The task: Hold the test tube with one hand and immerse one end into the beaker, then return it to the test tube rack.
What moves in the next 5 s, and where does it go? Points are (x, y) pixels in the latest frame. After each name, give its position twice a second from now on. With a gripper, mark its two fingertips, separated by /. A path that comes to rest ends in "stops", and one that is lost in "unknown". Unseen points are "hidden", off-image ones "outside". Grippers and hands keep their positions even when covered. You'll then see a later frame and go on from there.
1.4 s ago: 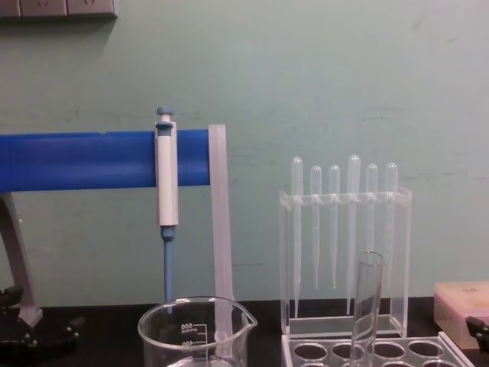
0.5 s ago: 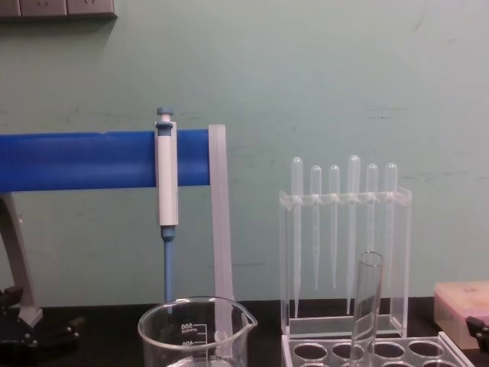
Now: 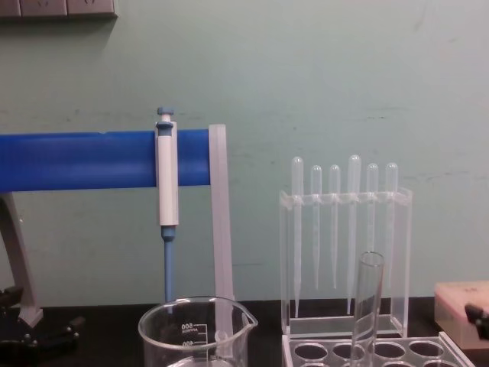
glass test tube: (363, 346) (363, 346) (363, 346) (363, 346) (363, 346) (363, 346) (365, 344) (371, 338) (374, 319) (370, 278) (357, 227)
robot's right gripper: (473, 316)/outside (484, 279)/outside (460, 357)/(486, 290) (385, 356)/(411, 291) (339, 333)/(369, 280) (330, 336)/(361, 283) (335, 324)/(355, 289) (345, 312)/(352, 299) (347, 294)/(354, 282) (344, 248)/(352, 239) (328, 189)/(336, 182)

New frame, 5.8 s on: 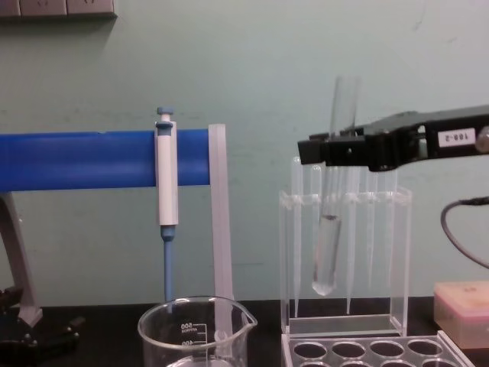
glass test tube: (335, 187) (305, 170) (273, 176) (238, 216) (209, 253) (208, 282) (206, 308) (206, 316) stops
robot's right gripper: (306, 153)/(315, 147) (279, 135)/(288, 129) (227, 123)/(236, 118) (180, 170)/(190, 163) (182, 225)/(191, 216) (180, 262)/(189, 252) (177, 280)/(186, 269) (177, 290)/(186, 279) stops

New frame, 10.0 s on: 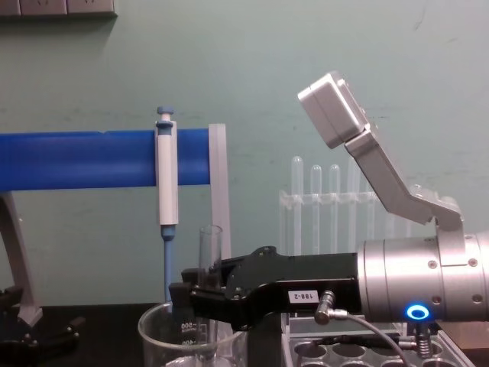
glass test tube: (207, 320) (207, 320) (207, 320) (207, 320) (207, 320) (207, 320) (207, 320) (207, 320) (207, 320) (208, 307) (210, 267)
robot's right gripper: (178, 294)/(187, 283) (178, 294)/(187, 283) (178, 294)/(187, 283) (178, 294)/(187, 283) (178, 294)/(187, 283) (178, 294)/(187, 283) (178, 294)/(187, 283) (178, 294)/(187, 283) (178, 294)/(187, 283) (178, 286)/(187, 276) (180, 235)/(189, 226)

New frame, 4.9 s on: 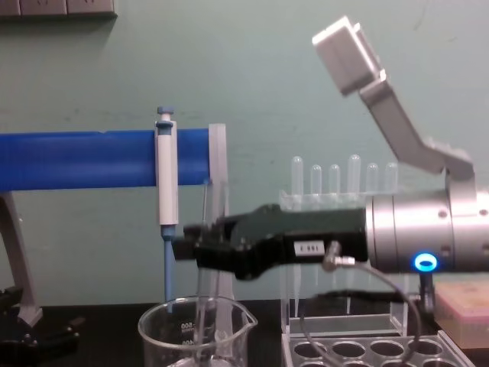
glass test tube: (209, 281) (215, 211) (294, 192) (364, 213) (388, 243) (381, 258) (371, 271) (370, 291) (371, 312) (368, 326) (367, 336)
robot's right gripper: (180, 249)/(189, 239) (187, 177)/(196, 169) (243, 134)/(251, 127) (352, 183)/(359, 175) (359, 212)/(366, 204) (353, 226)/(359, 218) (343, 237)/(350, 228) (343, 256)/(350, 246) (342, 284)/(349, 274) (340, 299)/(346, 289) (338, 302)/(346, 289)

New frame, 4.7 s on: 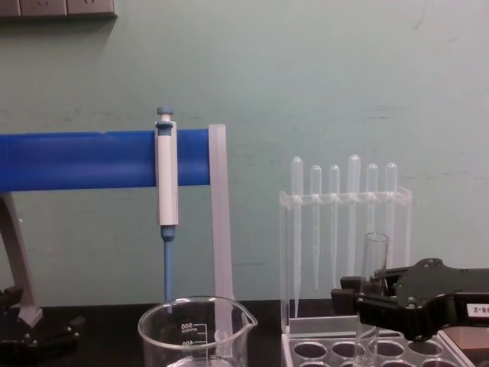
glass test tube: (368, 330) (367, 339) (366, 345) stops
robot's right gripper: (339, 300)/(346, 290) (334, 305)/(347, 286) (328, 315)/(355, 277) (318, 285)/(348, 241) (328, 226)/(365, 186) (432, 203)/outside (455, 279)/outside (447, 284)/outside stops

